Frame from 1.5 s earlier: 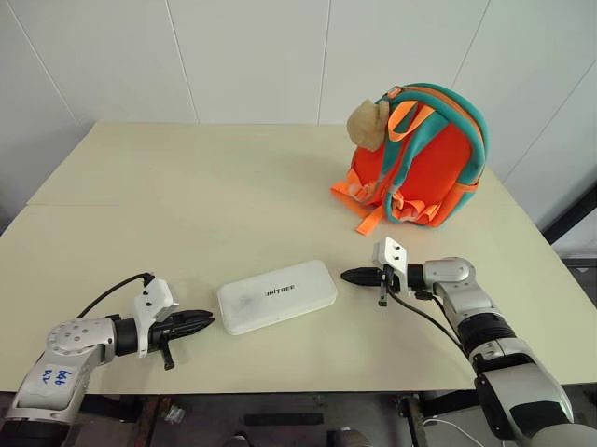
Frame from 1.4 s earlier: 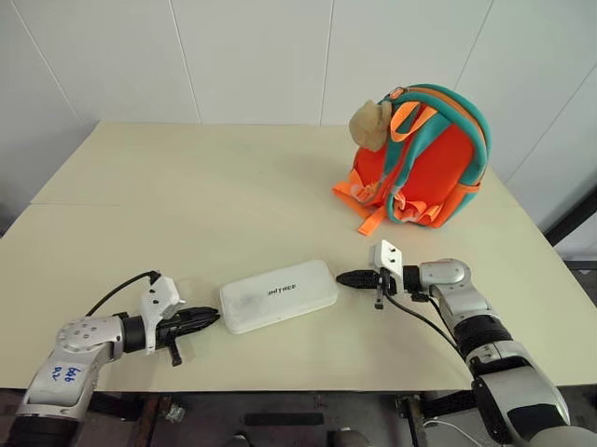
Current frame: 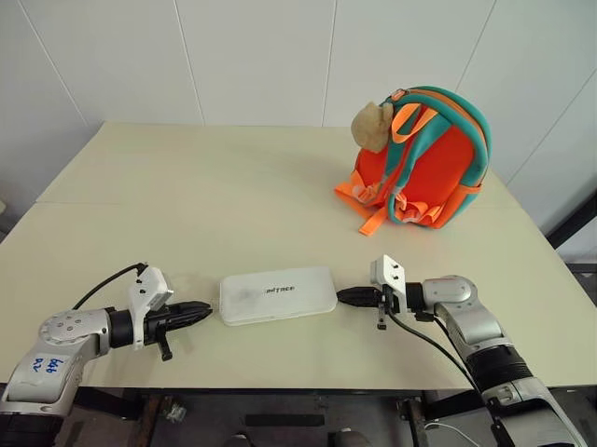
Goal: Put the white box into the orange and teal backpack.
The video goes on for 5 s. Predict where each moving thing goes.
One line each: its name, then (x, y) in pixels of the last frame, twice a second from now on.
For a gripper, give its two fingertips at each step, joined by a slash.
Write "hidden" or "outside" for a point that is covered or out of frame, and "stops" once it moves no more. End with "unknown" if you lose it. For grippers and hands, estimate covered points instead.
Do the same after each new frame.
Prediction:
white box: (278, 295) (281, 295) (298, 295) (310, 297) (317, 302) (317, 302) (317, 302) (309, 303) (302, 302) (293, 293) (266, 276)
left gripper: (210, 305)/(213, 310) (222, 305)/(223, 310) (238, 296)/(239, 302) (249, 298)/(252, 309) (246, 294)/(256, 318) (255, 303)/(246, 307) (266, 297)/(255, 308) (278, 299)/(267, 307) (286, 300)/(276, 305) (277, 296)/(268, 300) (254, 282)/(246, 288)
right gripper: (337, 293)/(337, 297) (340, 297)/(341, 301) (356, 306)/(356, 310) (369, 300)/(367, 311) (374, 290)/(368, 325) (373, 295)/(371, 333) (370, 291)/(366, 331) (363, 291)/(358, 332) (358, 287)/(354, 327) (373, 247)/(366, 280) (396, 160)/(378, 178)

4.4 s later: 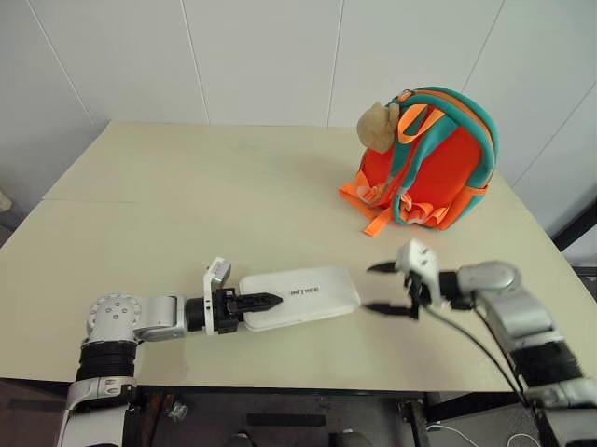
white box: (299, 298) (265, 275) (247, 272) (223, 268) (213, 256) (215, 234) (226, 217) (244, 216) (263, 215) hidden hidden
orange and teal backpack: (424, 156) (424, 156) (414, 156) (396, 160) (379, 181) (372, 210) (372, 229) (376, 231) (381, 233) (377, 233) (373, 233)
beige plush zipper charm: (373, 127) (373, 127) (355, 129) (330, 137) (318, 166) (315, 203) (317, 226) (315, 231) (314, 236) (303, 233) (293, 228)
left gripper: (283, 300)/(273, 304) (253, 280)/(245, 286) (236, 280)/(229, 286) (214, 277)/(208, 284) (205, 269)/(198, 275) (205, 252)/(198, 259) (213, 237)/(206, 243) (227, 237)/(221, 234) (241, 236)/(236, 225) (264, 231)/(261, 214) (283, 227)/(284, 201)
right gripper: (366, 269)/(361, 305) (403, 160)/(384, 179) (372, 161)/(359, 169) (343, 162)/(335, 158) (348, 194)/(342, 190) (355, 239)/(349, 239) (360, 268)/(355, 271) (362, 273)/(357, 276) (364, 278)/(359, 281) (361, 279)/(356, 282) (357, 278)/(351, 281)

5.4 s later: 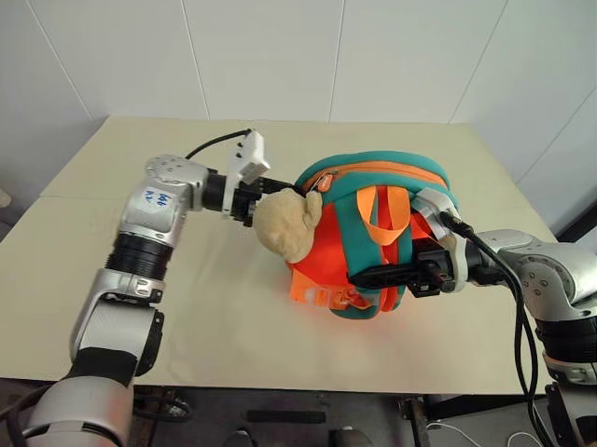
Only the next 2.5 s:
beige plush zipper charm: (285, 223) (278, 207) (287, 200) (283, 196) (266, 228) (266, 249)
left gripper: (298, 223)/(302, 190) (261, 237)/(256, 201) (280, 228)/(274, 194) (278, 214)/(275, 194) (259, 237)/(258, 228) (262, 257)/(260, 248)

